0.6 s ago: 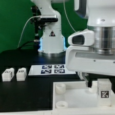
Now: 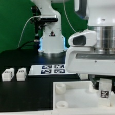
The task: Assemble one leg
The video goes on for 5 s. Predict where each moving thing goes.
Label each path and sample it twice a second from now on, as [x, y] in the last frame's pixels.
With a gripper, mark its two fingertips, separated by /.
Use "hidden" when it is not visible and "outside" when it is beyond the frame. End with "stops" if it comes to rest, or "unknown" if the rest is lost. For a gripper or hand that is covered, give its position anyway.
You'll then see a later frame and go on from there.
white table leg with tags: [105, 93] [105, 93] [105, 93] [104, 93] [104, 93] [104, 93] [104, 93] [102, 93] [103, 93] [104, 93] [103, 93]
gripper: [100, 89]/[111, 90] [100, 88]/[107, 92] [105, 87]/[105, 93] [105, 86]/[107, 95] [101, 86]/outside [96, 89]/outside [90, 93]/outside [97, 93]/[108, 92] [98, 91]/[106, 94] [101, 89]/[103, 94] [101, 88]/[99, 93]

